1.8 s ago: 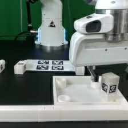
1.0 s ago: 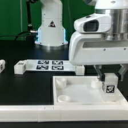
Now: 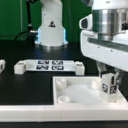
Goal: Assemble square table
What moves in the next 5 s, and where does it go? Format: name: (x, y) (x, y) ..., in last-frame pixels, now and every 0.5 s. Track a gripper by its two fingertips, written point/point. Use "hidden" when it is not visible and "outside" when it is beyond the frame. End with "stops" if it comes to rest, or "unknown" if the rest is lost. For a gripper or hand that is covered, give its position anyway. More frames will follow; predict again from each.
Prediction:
white tagged table leg: (109, 88) (110, 89) (110, 89) (110, 89) (109, 89) (106, 88) (102, 88) (102, 88) (103, 88) stops
white square tabletop: (85, 92) (85, 92) (85, 92) (85, 92) (85, 92) (82, 91) (79, 90) (79, 91) stops
gripper: (106, 79)/(114, 82) (101, 77)/(123, 84) (98, 80)/(125, 82) (101, 82)/(125, 80) (107, 82)/(117, 80) (106, 82)/(117, 81) (100, 80)/(111, 83) (93, 79)/(114, 84) (95, 79)/(122, 82) (96, 70)/(121, 70) (95, 72)/(119, 73)

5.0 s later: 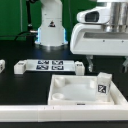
gripper: (95, 72)/(119, 73) (92, 70)/(113, 70) (82, 69)/(101, 69) (76, 67)/(95, 67) (64, 64)/(83, 65) (68, 64)/(87, 64) (69, 65)/(88, 65) (72, 67)/(90, 67) (69, 66)/(87, 67) (70, 69)/(88, 70) (73, 71)/(84, 72)

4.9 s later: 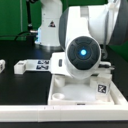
white tagged table leg: hidden hidden (73, 57) (73, 53) (71, 54) (65, 59) (56, 67) (54, 70) (56, 77) (57, 79) (59, 81)
gripper: (73, 71)/(85, 72) (74, 70)/(81, 70) (69, 58)/(78, 58) (67, 56)/(76, 56) (68, 54)/(78, 53) (60, 52)/(71, 51) (50, 55)/(62, 55) (46, 57)/(57, 56) (49, 64)/(61, 64) (52, 65)/(64, 65) (53, 67)/(65, 67)

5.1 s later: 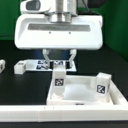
white tagged table leg: (103, 88) (102, 88) (102, 88) (102, 88) (102, 88) (102, 88) (102, 88) (103, 88) (105, 87) (106, 87) (108, 87)
white square tabletop: (80, 91) (79, 91) (79, 91) (79, 91) (79, 91) (79, 91) (79, 91) (80, 91) (81, 91) (83, 91) (85, 91)
white tagged table leg: (59, 81) (58, 83) (55, 84) (55, 84) (55, 84) (55, 84) (55, 84) (57, 84) (59, 84) (60, 84) (61, 84)
gripper: (53, 68)/(65, 68) (53, 71)/(65, 71) (47, 71)/(70, 71) (36, 68)/(64, 68) (34, 68)/(62, 68) (41, 73)/(68, 70) (41, 78)/(68, 74) (50, 77)/(62, 75) (52, 76)/(63, 76) (56, 76)/(66, 78) (61, 75)/(66, 79)

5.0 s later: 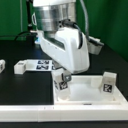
white tagged table leg: (61, 84) (63, 84) (65, 85) (65, 85) (65, 85) (65, 85) stops
gripper: (61, 75)/(66, 79) (56, 74)/(71, 81) (52, 75)/(77, 79) (52, 78)/(79, 76) (56, 79)/(73, 78) (59, 79)/(70, 79) (61, 78)/(69, 81) (61, 78)/(68, 82) (56, 78)/(76, 83) (51, 80)/(78, 80) (52, 81)/(77, 79)

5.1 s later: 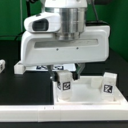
gripper: (55, 81)/(75, 79) (59, 80)/(71, 80) (59, 79)/(69, 82) (61, 79)/(66, 83) (56, 78)/(75, 85) (52, 80)/(78, 83) (51, 81)/(78, 80) (59, 81)/(70, 80) (58, 81)/(70, 81) (58, 80)/(67, 83) (59, 80)/(66, 83)

